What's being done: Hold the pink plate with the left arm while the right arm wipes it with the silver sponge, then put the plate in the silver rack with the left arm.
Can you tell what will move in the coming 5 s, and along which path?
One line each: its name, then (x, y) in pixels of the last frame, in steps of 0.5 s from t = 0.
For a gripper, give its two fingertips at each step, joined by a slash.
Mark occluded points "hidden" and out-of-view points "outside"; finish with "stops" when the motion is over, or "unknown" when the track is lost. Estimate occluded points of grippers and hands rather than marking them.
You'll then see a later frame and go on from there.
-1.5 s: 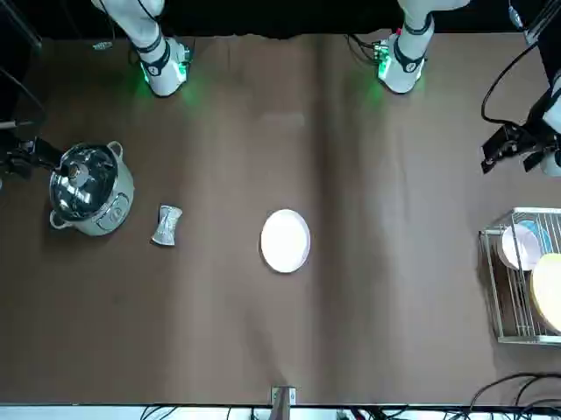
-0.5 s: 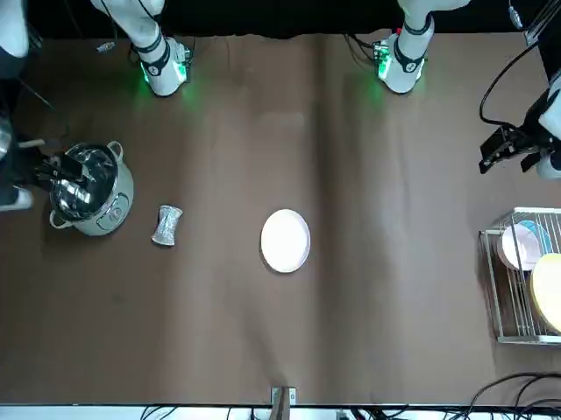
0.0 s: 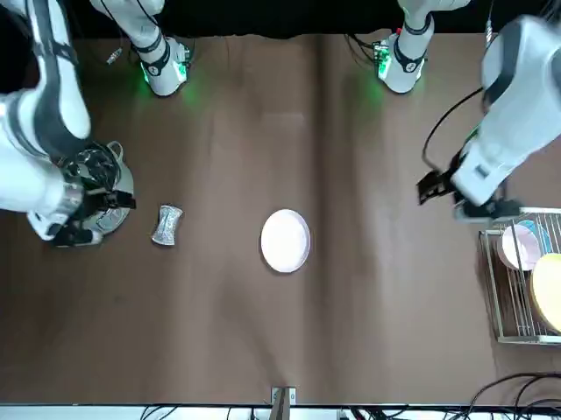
silver sponge: (167, 225) (167, 225) (167, 225) (167, 225) (168, 224) (168, 219) (167, 217) (168, 219) (197, 219) (232, 231) (258, 230)
left gripper: (135, 205)/(103, 211) (148, 213)/(123, 218) (162, 221)/(143, 225) (173, 228)/(159, 230) (174, 226)/(161, 229) (171, 224)/(165, 224) (170, 220)/(166, 222) (170, 222)/(167, 224) (197, 223)/(194, 225) (232, 230)/(229, 234) (258, 230)/(255, 233)
right gripper: (421, 202)/(456, 201) (384, 215)/(410, 216) (346, 228)/(364, 231) (311, 237)/(321, 242) (303, 240)/(312, 246) (299, 240)/(307, 247) (299, 238)/(303, 243) (296, 233)/(300, 238) stops

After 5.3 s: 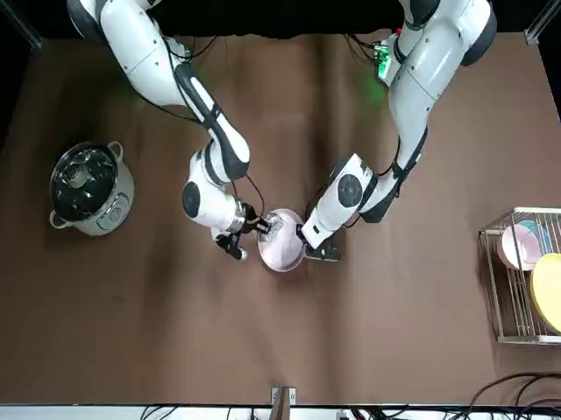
pink plate: (281, 240) (281, 239) (281, 239) (281, 239) (281, 239) (281, 239) (281, 239) (281, 240) (282, 242) (282, 244) (291, 246)
silver sponge: (270, 228) (282, 220) (286, 237) (277, 251) (279, 242) (281, 234) (275, 251) (264, 235) (227, 219) (185, 210) (169, 211)
left gripper: (270, 227)/(267, 231) (282, 223)/(278, 227) (286, 239)/(282, 242) (278, 251)/(274, 255) (280, 244)/(277, 247) (284, 237)/(280, 240) (277, 251)/(273, 255) (266, 235)/(262, 238) (229, 221)/(225, 225) (188, 215)/(184, 218) (173, 215)/(165, 217)
right gripper: (297, 231)/(301, 236) (296, 230)/(300, 236) (296, 230)/(300, 235) (296, 230)/(300, 235) (296, 230)/(300, 235) (296, 230)/(300, 235) (296, 230)/(300, 235) (296, 231)/(300, 236) (297, 232)/(301, 237) (298, 233)/(301, 238) (309, 234)/(312, 239)

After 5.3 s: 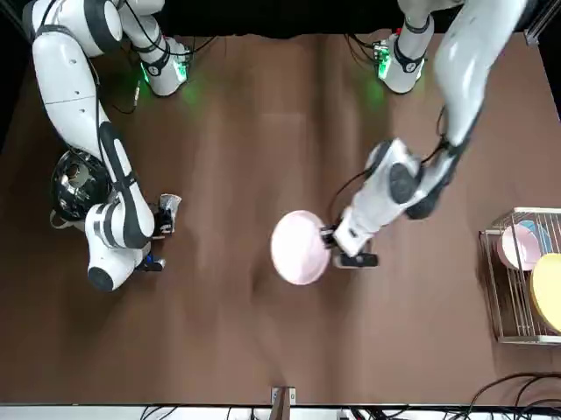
pink plate: (301, 248) (371, 235) (449, 219) (520, 223) (533, 260) (557, 277) (559, 283) (559, 290) stops
left gripper: (173, 216)/(160, 216) (162, 214)/(141, 219) (101, 198)/(69, 207) (60, 163)/(22, 166) (73, 170)/(34, 170) (66, 162)/(27, 165) stops
right gripper: (321, 234)/(324, 240) (399, 225)/(402, 231) (477, 213)/(481, 217) (547, 216)/(549, 220) (553, 245)/(556, 249) outside outside outside outside outside outside

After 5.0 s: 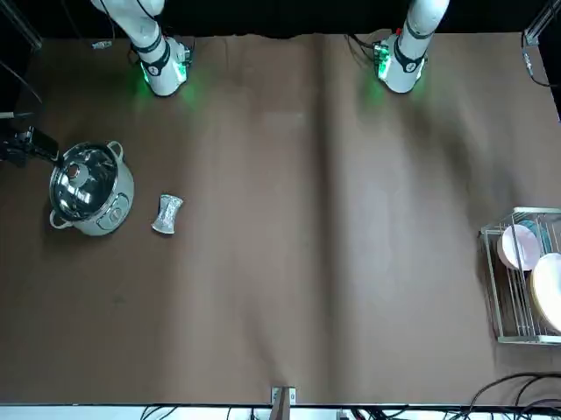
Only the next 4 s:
right gripper: outside outside (541, 257)/(559, 258) (501, 225)/(541, 220) (486, 192)/(529, 186) (487, 182)/(529, 178) (492, 175)/(534, 171) (493, 170)/(536, 171) (496, 171)/(538, 171)

